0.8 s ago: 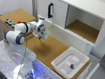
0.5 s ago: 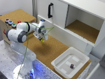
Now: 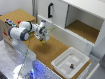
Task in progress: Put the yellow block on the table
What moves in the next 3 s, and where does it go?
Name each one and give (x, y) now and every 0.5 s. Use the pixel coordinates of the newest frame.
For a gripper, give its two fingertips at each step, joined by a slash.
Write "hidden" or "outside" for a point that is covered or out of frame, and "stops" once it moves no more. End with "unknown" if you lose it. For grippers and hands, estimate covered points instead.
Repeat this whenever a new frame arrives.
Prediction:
gripper: (44, 40)/(43, 39) (45, 39)/(42, 37) (44, 39)/(41, 36) (44, 39)/(41, 36) (44, 39)/(41, 36) (44, 39)/(41, 36) (44, 39)/(42, 36)

